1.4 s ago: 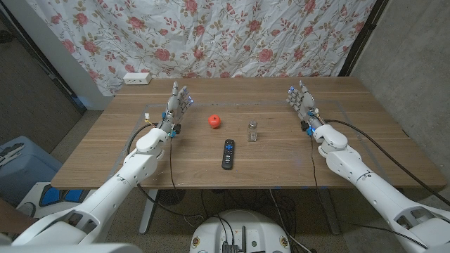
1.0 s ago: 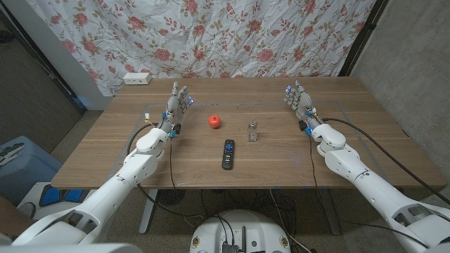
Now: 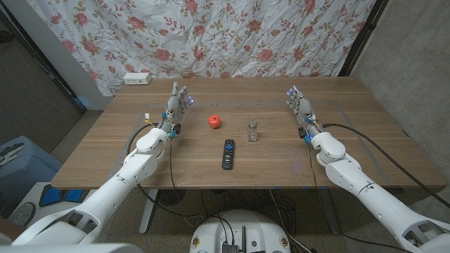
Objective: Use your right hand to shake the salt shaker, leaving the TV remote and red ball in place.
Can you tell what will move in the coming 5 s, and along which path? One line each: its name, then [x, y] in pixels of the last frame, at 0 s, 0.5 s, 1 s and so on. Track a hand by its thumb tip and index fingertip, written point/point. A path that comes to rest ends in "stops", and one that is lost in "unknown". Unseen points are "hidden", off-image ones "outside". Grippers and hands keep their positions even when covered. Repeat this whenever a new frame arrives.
right robot hand: [294, 86]/[290, 91] [290, 92]/[288, 93] [286, 97]/[287, 96] [281, 103]/[284, 99] [274, 110]/[280, 103] [267, 118]/[275, 106] [263, 123]/[271, 109] [258, 128]/[266, 113] [254, 134]/[262, 116] [251, 136]/[259, 118] [249, 137]/[255, 119]

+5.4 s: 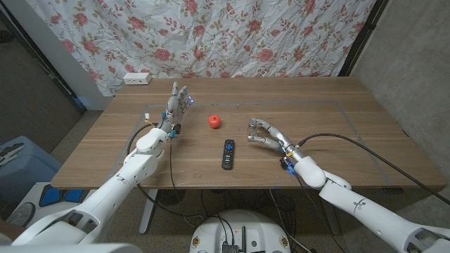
right robot hand: [249, 138]/[252, 121] [249, 138]/[251, 123] [250, 138]/[250, 125] [253, 136]/[250, 126] stops

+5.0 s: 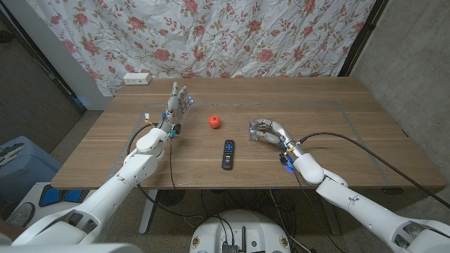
glass salt shaker: [253, 131] [255, 130] [257, 128] [259, 124] [262, 119] [265, 114] [268, 110] [270, 107] [272, 103] [273, 100] [274, 98]
right robot hand: [254, 133]/[251, 126] [255, 131]/[253, 126] [257, 129]/[254, 124] [260, 124]/[257, 119] [263, 119]/[260, 114] [266, 114]/[263, 109] [268, 111]/[265, 106] [270, 107]/[268, 102] [271, 105]/[270, 99] [271, 103]/[272, 96] [271, 100]/[273, 93]

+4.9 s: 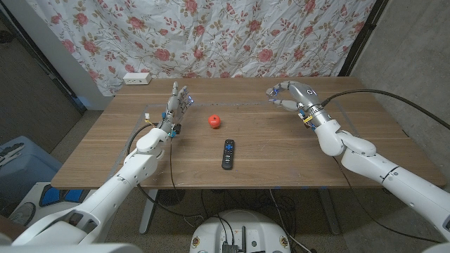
glass salt shaker: [274, 98] [274, 97] [274, 97] [274, 97] [274, 97] [274, 98] [274, 98] [273, 97] [273, 95] [274, 92] [276, 88]
right robot hand: [271, 100]/[273, 93] [272, 100]/[273, 93] [272, 99]/[272, 92] [272, 99]/[272, 91] [272, 99]/[271, 91] [273, 100]/[270, 92] [273, 100]/[269, 93] [274, 100]/[269, 92] [274, 97]/[269, 90] [275, 94]/[269, 87] [277, 90]/[271, 84]

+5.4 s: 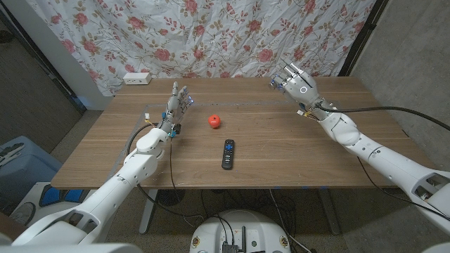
glass salt shaker: [277, 85] [276, 92] [274, 99] [272, 105] [269, 110] [269, 111] [273, 103] [278, 94] [279, 89] [280, 86] [277, 90]
right robot hand: [278, 87]/[272, 82] [277, 94]/[271, 89] [275, 100]/[269, 96] [272, 107]/[266, 103] [270, 112]/[264, 108] [270, 113]/[264, 108] [274, 106]/[268, 100] [279, 97]/[272, 90] [281, 92]/[274, 86] [282, 89]/[275, 83] [279, 93]/[271, 87]

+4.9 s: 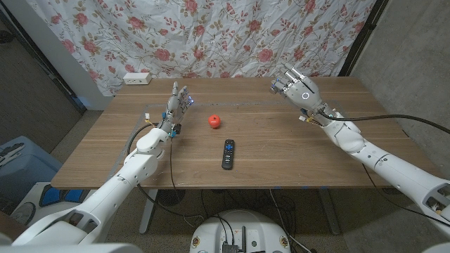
glass salt shaker: [278, 89] [273, 97] [267, 106] [263, 111] [267, 105] [273, 96] [278, 88] [280, 83] [282, 80] stops
right robot hand: [280, 91]/[272, 85] [274, 100]/[266, 94] [269, 109]/[261, 103] [265, 114]/[257, 109] [269, 108]/[262, 103] [275, 99]/[267, 93] [280, 91]/[272, 85] [282, 86]/[277, 78] [283, 83]/[280, 73] stops

